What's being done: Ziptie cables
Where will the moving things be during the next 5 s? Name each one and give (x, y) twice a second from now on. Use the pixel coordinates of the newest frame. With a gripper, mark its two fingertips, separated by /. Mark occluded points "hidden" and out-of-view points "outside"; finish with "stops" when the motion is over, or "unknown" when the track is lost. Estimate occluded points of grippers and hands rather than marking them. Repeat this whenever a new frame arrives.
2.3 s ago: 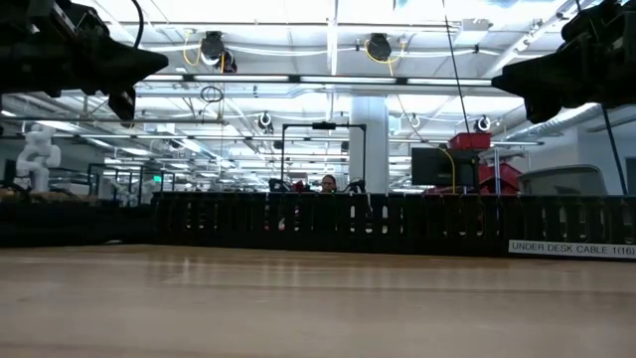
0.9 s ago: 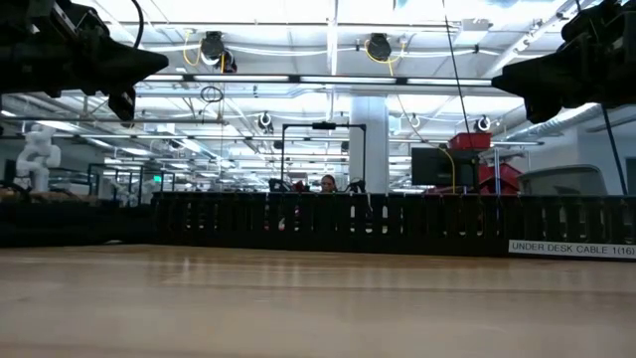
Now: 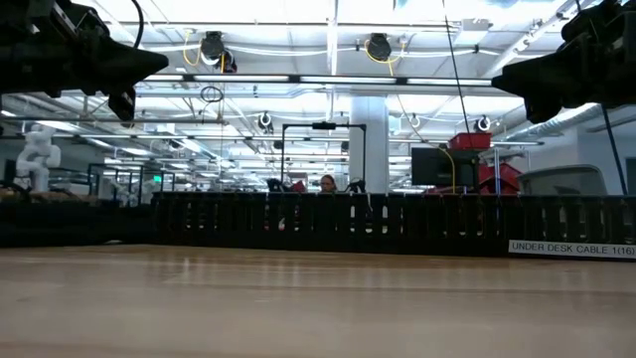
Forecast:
robot's left gripper: (168, 63)/(168, 63) (171, 63)/(171, 63) (172, 67)/(172, 67) outside outside outside outside outside outside (196, 70)/(196, 70) (190, 86)/(190, 86)
robot's right gripper: (498, 75)/(488, 86) (498, 75)/(488, 86) (498, 75)/(488, 86) (498, 75)/(488, 86) (498, 73)/(488, 84) outside outside (555, 127)/(538, 147) (582, 178)/(567, 189) (573, 208)/(554, 209) (581, 249)/(573, 249)

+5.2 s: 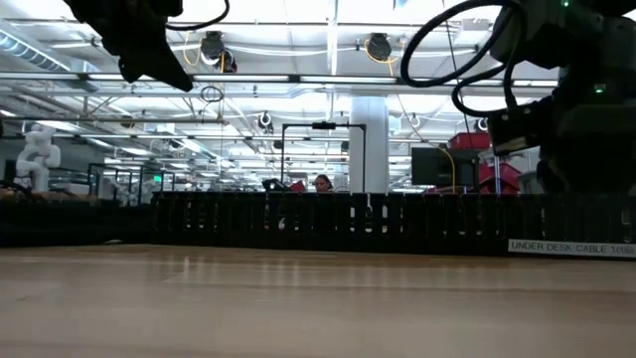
black slotted cable tray: (401, 225) (400, 224) (415, 198) (391, 151) (309, 163) (280, 195) (288, 213) stops
robot's left gripper: (190, 86)/(190, 86) (192, 84)/(192, 84) (206, 57)/(206, 57) outside outside outside outside outside outside outside outside
robot's right gripper: (571, 250)/(566, 251) (553, 248)/(553, 249) (542, 238)/(542, 238) (508, 178)/(508, 178) (409, 187)/(409, 187) (368, 194)/(368, 193) (385, 197)/(383, 193) (447, 173)/(435, 175) (444, 211)/(431, 210) (446, 237)/(430, 235) (451, 255)/(450, 255)

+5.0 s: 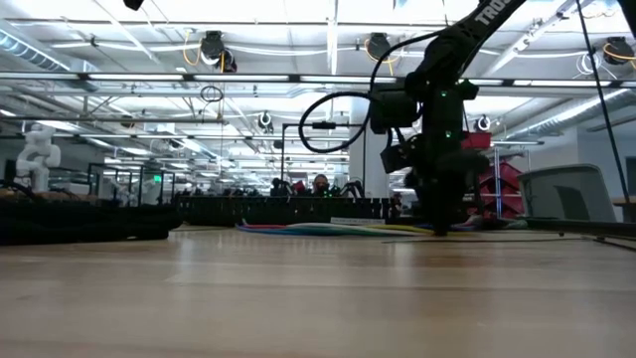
multicolored cable bundle: (356, 229) (407, 179) (390, 129) (268, 80) (279, 144) (235, 65) (175, 35) (228, 130) (332, 231) (326, 230) (316, 229)
flat black pouch: (84, 224) (84, 224) (84, 224) (84, 224) (77, 223) (70, 223) stops
robot's right gripper: (451, 252)/(450, 252) (478, 162)/(477, 162) (438, 89)/(438, 91) outside (460, 155)/(458, 156) outside outside (363, 108)/(363, 109) (461, 236)/(460, 236) (460, 231)/(449, 236) (446, 162)/(438, 163)

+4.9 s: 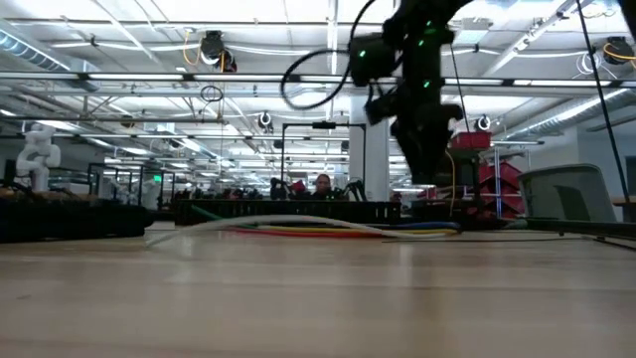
robot's left gripper: outside (221, 32)/(221, 32) (270, 80)/(271, 78) (325, 124)/(327, 121) (316, 106)/(318, 103) (283, 121)/(283, 119) (266, 116)/(266, 115) (263, 120)/(263, 119) (255, 126)/(254, 125) (252, 130)/(251, 129) (247, 133)/(247, 132)
robot's right gripper: (426, 179)/(418, 178) (533, 132)/(530, 138) (618, 197)/(605, 196) (582, 197)/(580, 198) (562, 216)/(570, 214) (550, 218)/(569, 220) (564, 214)/(591, 218) (536, 216)/(591, 225) (561, 212)/(601, 214) (571, 219)/(612, 219) (577, 235)/(616, 236)

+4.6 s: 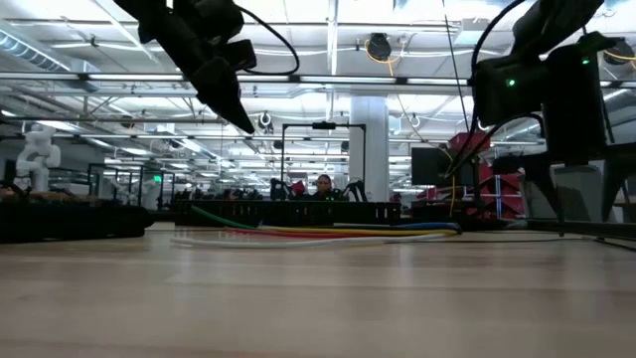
black zip tie: (492, 241) (492, 241) (492, 241) (492, 241) (492, 241) (492, 241) (492, 241) (545, 243) (615, 246) (610, 236) (599, 212)
robot's left gripper: (250, 131)/(250, 130) (248, 132)/(248, 131) (247, 132)/(247, 131) (247, 132)/(246, 131) (247, 132)/(247, 131) (247, 132)/(247, 131) (247, 132)/(246, 131) (246, 132)/(246, 132) (246, 132)/(245, 132) (250, 111)/(250, 110) (253, 68)/(254, 67)
robot's right gripper: (566, 221)/(606, 221) (562, 236)/(598, 238) (570, 241)/(606, 243) (577, 229)/(615, 230) (592, 231)/(631, 230) (590, 243)/(630, 244) (581, 243)/(616, 244) (593, 243)/(602, 243) (600, 245)/(600, 245) (588, 229)/(588, 229) (549, 177)/(549, 177)

